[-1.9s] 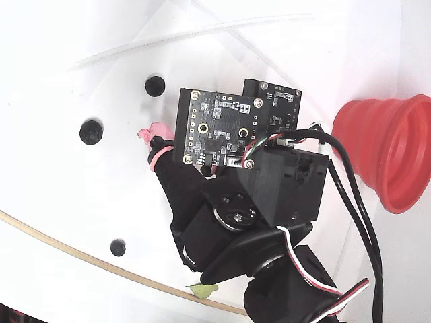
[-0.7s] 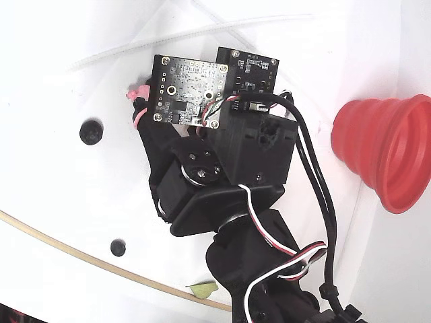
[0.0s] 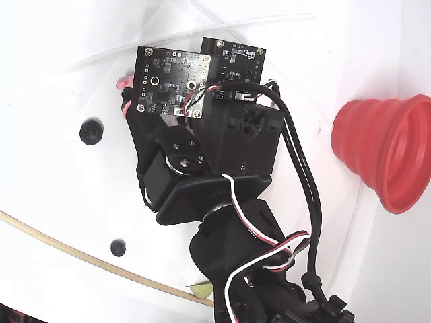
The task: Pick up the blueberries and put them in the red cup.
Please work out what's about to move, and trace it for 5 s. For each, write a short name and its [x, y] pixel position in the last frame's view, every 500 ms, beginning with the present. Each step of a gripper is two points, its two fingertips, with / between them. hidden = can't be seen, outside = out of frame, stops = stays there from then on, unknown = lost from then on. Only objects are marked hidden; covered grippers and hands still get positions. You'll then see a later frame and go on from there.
medium blueberry: hidden hidden hidden hidden hidden [253, 138] [299, 159] [334, 178] [361, 190] [383, 195] [400, 199]
black gripper with pink fingertips: [131, 79]/[164, 74] [136, 79]/[161, 76] [147, 83]/[167, 82] [167, 93]/[188, 92] [192, 105]/[214, 106] [234, 130]/[259, 134] [281, 151]/[307, 157] [318, 171]/[341, 176] [347, 182]/[367, 188] [370, 187]/[387, 193] [392, 190]/[405, 197]

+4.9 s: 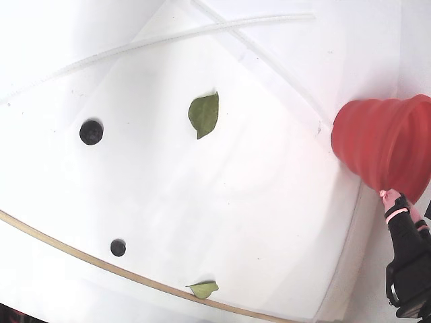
black gripper with pink fingertips: [389, 191]/[403, 197] [401, 188]/[411, 195] [401, 182]/[412, 190] [395, 181]/[408, 190] [389, 179]/[404, 189] [373, 181]/[392, 191] [321, 195]/[346, 200] [269, 209]/[300, 209] [209, 226]/[247, 220] [150, 237]/[194, 225] [115, 227]/[160, 215]

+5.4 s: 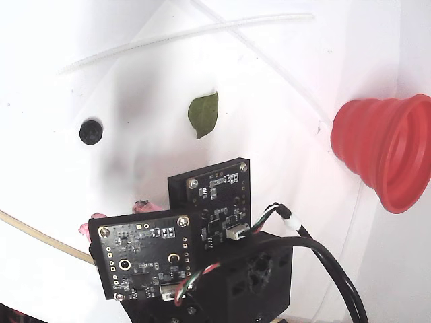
black gripper with pink fingertips: [96, 216]/[141, 204] [87, 193]/[132, 181] [77, 173]/[124, 161] [78, 155]/[122, 145] [76, 141]/[117, 133] [71, 138]/[110, 129] [71, 136]/[106, 128] [78, 134]/[105, 127] [83, 132]/[109, 126] [114, 146]/[142, 141] [156, 162]/[185, 157]

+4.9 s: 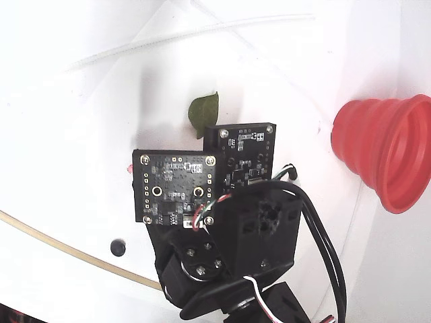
large blueberry: hidden [219, 173] [270, 190] [292, 208] [321, 210] [358, 207] [394, 205] [403, 198] [409, 192] hidden hidden
black gripper with pink fingertips: [145, 161]/[173, 155] [201, 167]/[230, 166] [253, 184]/[280, 186] [276, 203]/[303, 205] [306, 203]/[332, 209] [345, 200]/[366, 206] [385, 196]/[401, 204] [395, 189]/[408, 197] [402, 183]/[413, 192] [403, 179]/[414, 189] [399, 178]/[412, 191]

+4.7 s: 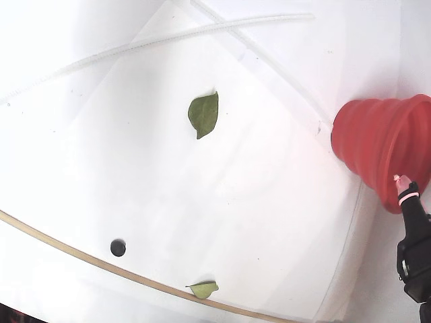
black gripper with pink fingertips: [403, 177]/[414, 188] [396, 179]/[411, 193] [393, 185]/[410, 199] [378, 201]/[398, 212] [330, 233]/[356, 237] [270, 267]/[304, 263] [221, 287]/[259, 278] [182, 299]/[220, 288] [158, 296]/[197, 284] [146, 284]/[185, 271] [134, 271]/[172, 258]

